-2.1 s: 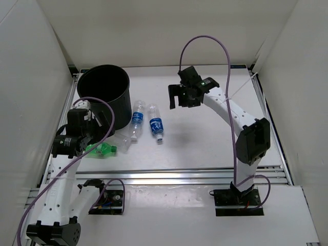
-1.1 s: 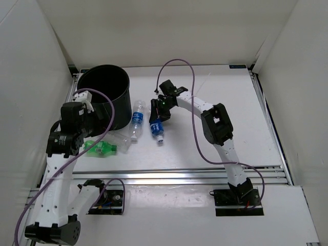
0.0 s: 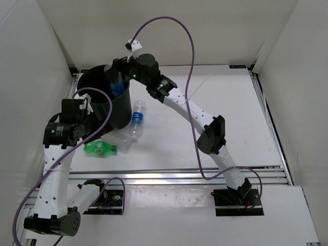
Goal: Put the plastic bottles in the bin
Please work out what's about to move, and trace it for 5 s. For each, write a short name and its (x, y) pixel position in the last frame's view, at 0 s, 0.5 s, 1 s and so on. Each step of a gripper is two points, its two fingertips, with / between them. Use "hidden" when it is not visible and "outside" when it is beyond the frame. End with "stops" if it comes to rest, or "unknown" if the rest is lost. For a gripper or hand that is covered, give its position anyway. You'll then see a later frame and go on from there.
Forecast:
clear bottle with narrow blue label: (137, 120) (137, 120) (137, 120) (135, 120) (134, 120) (134, 120) (134, 120) (135, 121) (138, 124) (145, 94) (124, 69)
robot's left gripper: (100, 136)/(117, 127) (105, 151)/(117, 138) (97, 153)/(109, 138) (91, 153)/(105, 140) (89, 159)/(104, 145) (94, 162)/(107, 147) (93, 158)/(107, 144) (93, 159)/(107, 145) (93, 160)/(108, 146) (96, 160)/(109, 145) (94, 159)/(108, 145)
robot's right gripper: (105, 72)/(120, 65) (179, 23)/(193, 27) (150, 110)/(160, 118) (132, 119)/(141, 127) (138, 124)/(140, 126) (144, 119)/(155, 126) (138, 111)/(148, 119) (136, 111)/(144, 120) (133, 118)/(137, 122) (152, 105)/(158, 110) (118, 51)/(124, 52)

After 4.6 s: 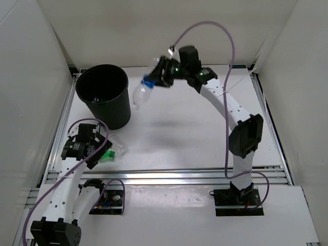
clear bottle with narrow blue label: (147, 84) (117, 64) (99, 99) (96, 100) stops
green plastic bottle: (98, 154) (98, 154) (98, 153) (98, 153) (91, 151) (74, 106) (109, 83) hidden hidden hidden hidden
clear unlabelled bottle: (112, 141) (112, 141) (112, 141) (112, 141) (112, 141) (112, 141) (112, 141) (112, 141) (112, 142) (109, 143) (102, 140)
robot's left gripper: (97, 162)/(109, 147) (91, 158)/(106, 145) (91, 156)/(106, 143) (91, 163)/(100, 147) (93, 162)/(98, 149) (77, 116)/(80, 101) (96, 78)/(104, 61) (102, 134)/(107, 119) (106, 149)/(115, 134) (108, 146)/(113, 139) (101, 145)/(104, 139)
robot's right gripper: (144, 80)/(150, 84) (115, 62)/(122, 63) (147, 26)/(167, 23) (167, 70)/(186, 67) (168, 81)/(188, 78) (163, 84)/(182, 80) (161, 85)/(179, 81) (171, 92)/(190, 88) (164, 95)/(183, 91) (167, 94)/(185, 90) (164, 94)/(181, 91)

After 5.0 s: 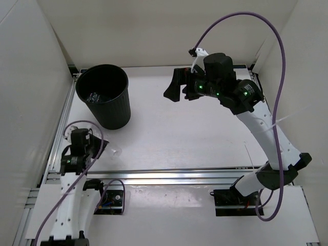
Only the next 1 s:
clear unlabelled bottle: (104, 145) (82, 90) (103, 83)
robot's left gripper: (103, 147)/(107, 141) (71, 89)/(76, 82) (76, 78)/(92, 64)
robot's right gripper: (165, 94)/(182, 91) (156, 88)/(172, 84) (169, 81)/(188, 81)

